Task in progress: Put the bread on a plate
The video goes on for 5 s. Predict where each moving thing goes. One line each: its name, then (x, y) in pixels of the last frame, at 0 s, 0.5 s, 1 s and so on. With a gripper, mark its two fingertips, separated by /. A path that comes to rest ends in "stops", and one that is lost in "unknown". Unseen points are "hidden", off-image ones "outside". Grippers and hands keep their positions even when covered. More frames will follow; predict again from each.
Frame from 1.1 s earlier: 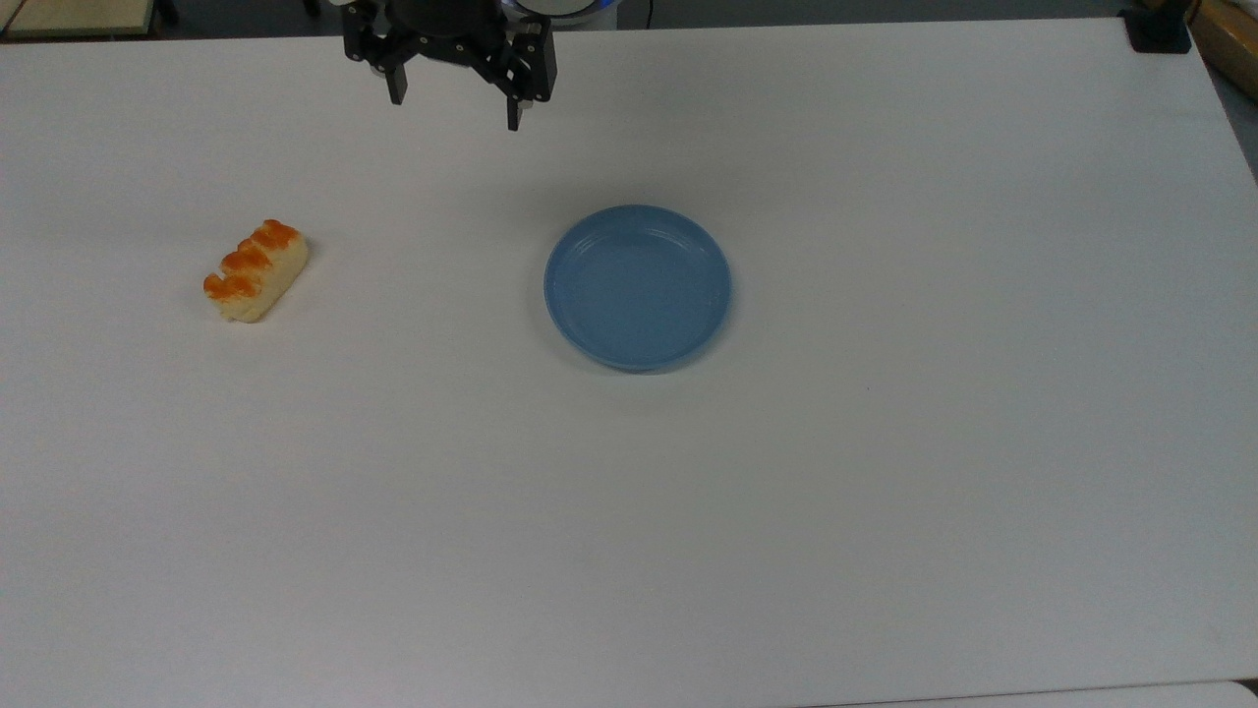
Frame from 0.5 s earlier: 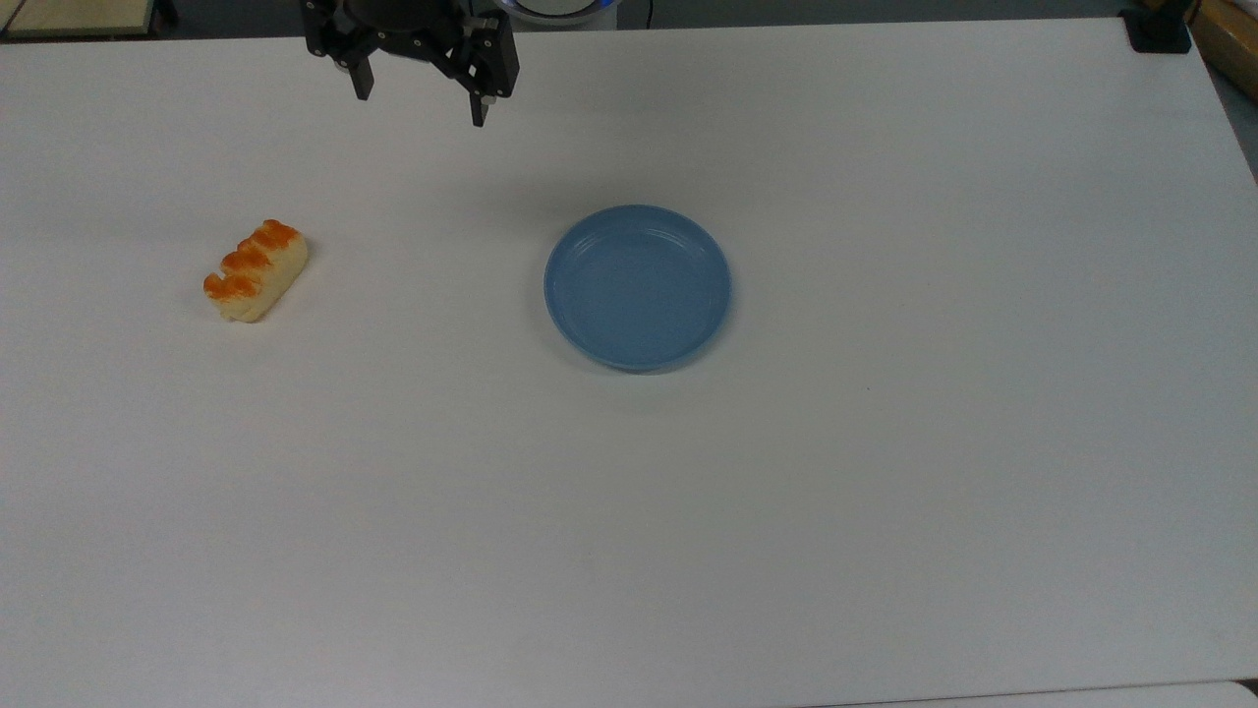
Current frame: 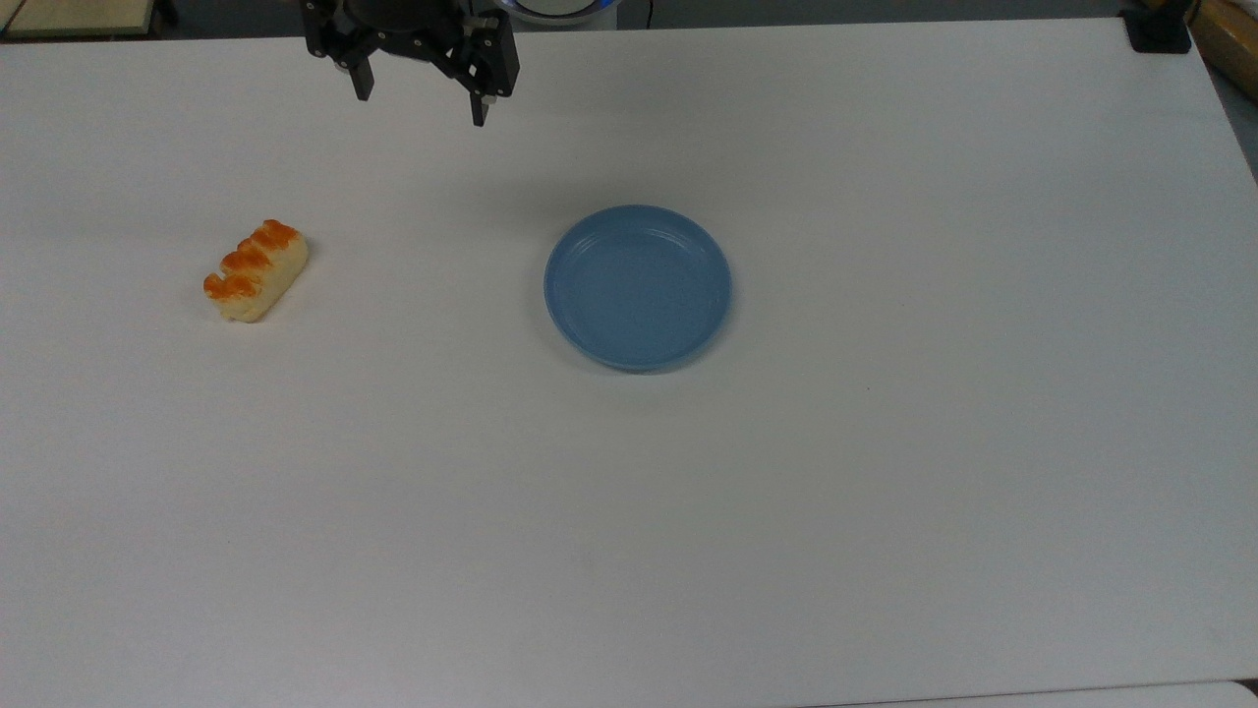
golden-topped bread: (258, 271) (258, 271) (258, 271) (258, 271) (256, 271) (248, 261) (278, 232) (445, 226) (591, 248) (650, 277) (655, 289)
gripper: (370, 95)/(474, 117) (299, 95)/(397, 125) (217, 163)/(300, 203) (209, 234)/(280, 277) (228, 251)/(293, 290) (242, 266)/(270, 282) (245, 216)/(276, 232) (430, 218)/(467, 233) (598, 229)/(643, 240) (630, 271)/(670, 282) (625, 278)/(684, 295)

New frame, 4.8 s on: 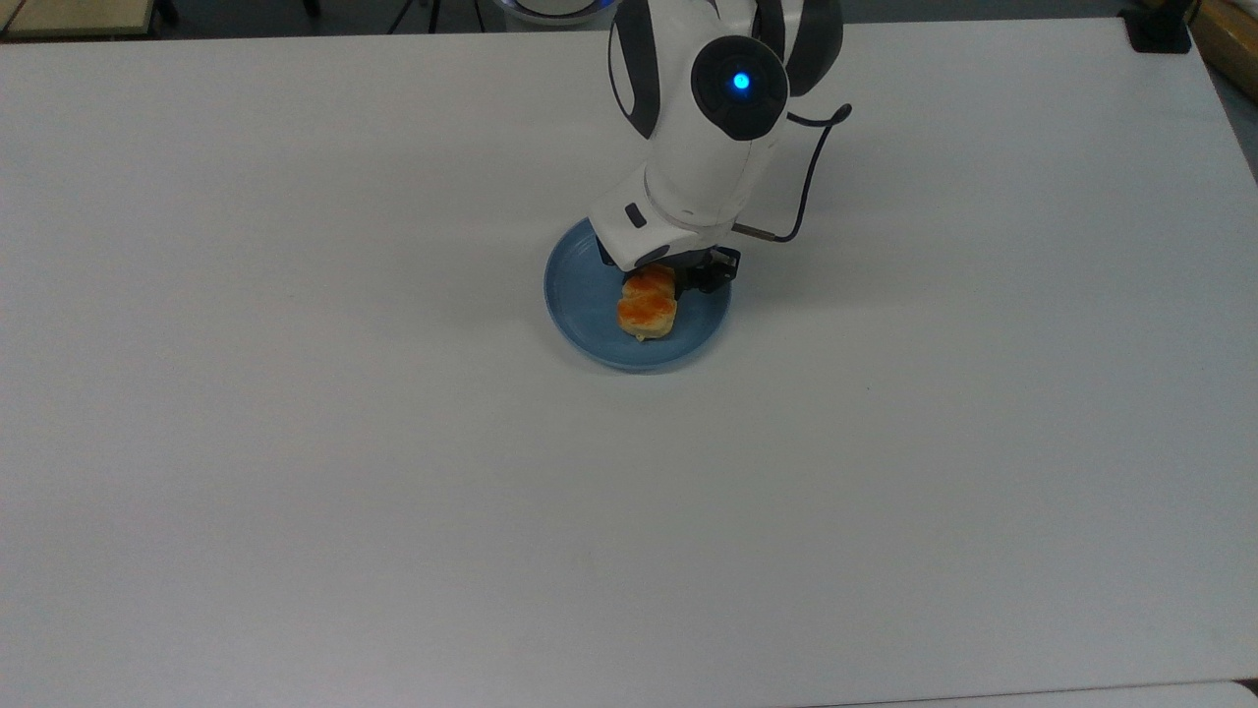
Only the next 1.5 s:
gripper: (632, 281)/(676, 293) (595, 268)/(678, 294) (470, 165)/(568, 187) (402, 138)/(505, 154)

